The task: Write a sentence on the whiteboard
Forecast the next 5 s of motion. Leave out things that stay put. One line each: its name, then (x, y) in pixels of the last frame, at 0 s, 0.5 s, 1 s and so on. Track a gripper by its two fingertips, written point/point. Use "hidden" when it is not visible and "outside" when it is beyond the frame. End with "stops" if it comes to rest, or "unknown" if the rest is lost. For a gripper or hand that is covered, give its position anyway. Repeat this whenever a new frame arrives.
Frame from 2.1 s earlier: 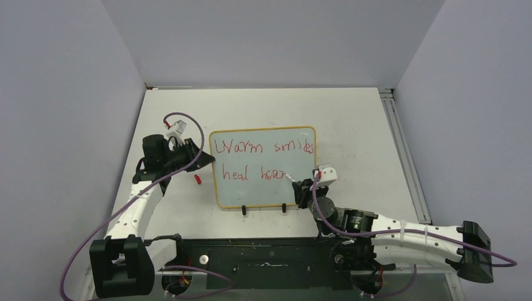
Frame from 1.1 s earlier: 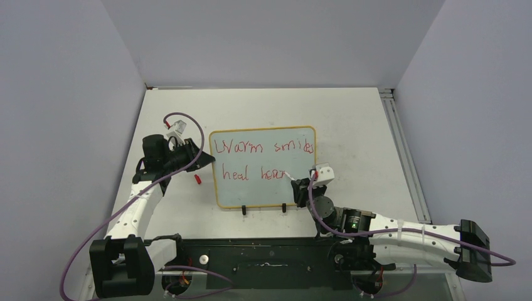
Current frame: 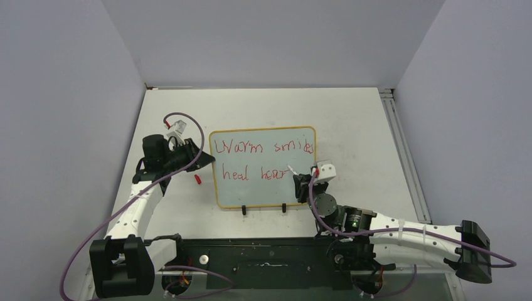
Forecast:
white marker pen: (297, 175) (296, 180) (296, 185) (300, 183) (303, 181) (302, 181) (303, 183) (303, 185) (301, 185) (305, 184) (305, 186)
robot's right gripper: (296, 175)/(300, 174) (297, 177)/(300, 176) (295, 184)/(299, 184) (299, 185)/(303, 184) (303, 180)/(307, 180) (301, 180)/(305, 180) (302, 183)/(306, 182) (303, 185)/(306, 185) (300, 184)/(303, 184) (306, 185)/(309, 184) (306, 186)/(310, 186)

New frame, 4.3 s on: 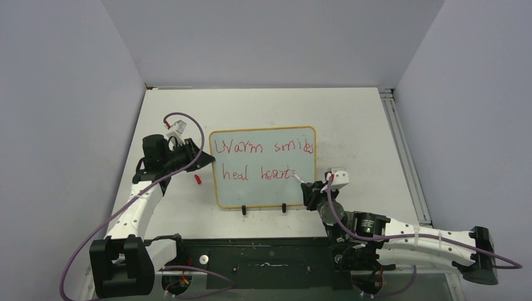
white marker pen: (304, 183) (305, 185) (306, 187) (296, 182) (285, 176) (281, 172) (289, 167) (300, 164) stops
red marker cap: (198, 179) (198, 179) (198, 179) (198, 179) (198, 179) (198, 179) (198, 179) (198, 179) (198, 179) (194, 181) (187, 175)
robot's left gripper: (212, 158)/(214, 157) (212, 158)/(214, 157) (212, 158)/(214, 157) (211, 158)/(214, 158) (208, 159)/(216, 157) (193, 150)/(205, 149) (176, 161)/(188, 156) (184, 176)/(193, 172) (191, 180)/(199, 178) (189, 182)/(194, 180) (186, 178)/(189, 177)
robot's right gripper: (303, 183)/(307, 183) (307, 186)/(310, 185) (306, 186)/(310, 186) (305, 178)/(308, 177) (283, 175)/(286, 173) (278, 172)/(282, 170) (288, 166)/(292, 165) (300, 165)/(303, 164) (304, 166)/(308, 165) (301, 168)/(305, 167) (299, 168)/(303, 167)

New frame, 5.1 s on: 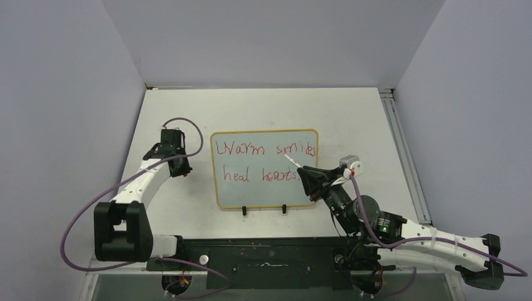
white marker pen: (300, 167) (307, 156) (295, 150) (296, 152) (285, 179) (282, 189) (280, 192) (278, 193) (277, 195) (276, 198) (273, 202)
red marker cap: (185, 173) (175, 156) (200, 140) (232, 171) (249, 195) (255, 204) (256, 206) (256, 208) (256, 210) (255, 212) (255, 215)
robot's left gripper: (182, 172)/(185, 172) (168, 147)/(171, 146) (199, 138)/(202, 139) (231, 172)/(233, 174) (250, 198)/(251, 201) (254, 204)/(255, 206) (255, 206)/(255, 208) (255, 208)/(256, 210) (255, 208)/(256, 211) (255, 210)/(255, 213) (253, 213)/(254, 216)
robot's right gripper: (299, 167)/(302, 166) (305, 157)/(309, 155) (295, 145)/(299, 144) (295, 152)/(297, 150) (286, 180)/(286, 178) (283, 188)/(284, 186) (282, 190)/(283, 188) (280, 192)/(281, 190) (279, 192)/(280, 190) (277, 196)/(278, 194) (274, 199)/(275, 198)

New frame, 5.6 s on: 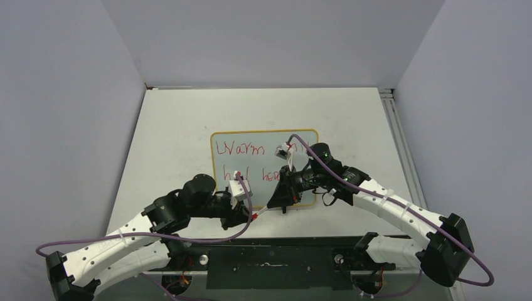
white marker pen: (269, 206) (268, 207) (268, 197) (269, 177) (267, 174) (267, 175) (267, 173) (266, 170) (266, 168) (267, 166) (306, 141)
red marker cap: (253, 218) (251, 215) (249, 201) (246, 177) (245, 174) (245, 175) (245, 173) (243, 169) (243, 167) (244, 164) (288, 131)
robot's left gripper: (252, 215)/(253, 218) (247, 196)/(253, 210) (237, 176)/(252, 189) (234, 167)/(245, 174) (240, 169)/(245, 173) (243, 169)/(245, 170) (245, 168)/(245, 169) (243, 164)/(244, 166) (243, 162)/(243, 163) (245, 157)/(246, 158) (226, 155)/(242, 162)
robot's right gripper: (268, 206)/(268, 204) (269, 210)/(270, 209) (271, 191)/(271, 190) (273, 175)/(273, 173) (272, 173)/(272, 171) (272, 174)/(272, 172) (272, 174)/(272, 172) (269, 171)/(268, 169) (268, 168)/(267, 166) (270, 166)/(269, 163) (305, 146)/(306, 144)

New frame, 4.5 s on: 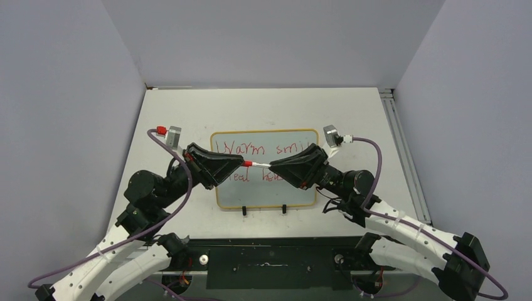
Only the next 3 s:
white marker pen: (267, 165) (310, 139) (338, 148) (345, 174) (342, 182) stops
red marker cap: (244, 164) (292, 128) (333, 140) (341, 168) (337, 174) stops
robot's left gripper: (245, 157)/(246, 159) (222, 152)/(240, 159) (179, 153)/(204, 150) (176, 161)/(202, 159) (173, 160)/(199, 157) (168, 160)/(195, 156) (166, 159)/(194, 155)
robot's right gripper: (270, 166)/(270, 164) (313, 141)/(315, 140) (339, 147)/(343, 148) (344, 169)/(347, 170) (341, 176)/(345, 178) (336, 174)/(354, 183) (336, 151)/(362, 155)

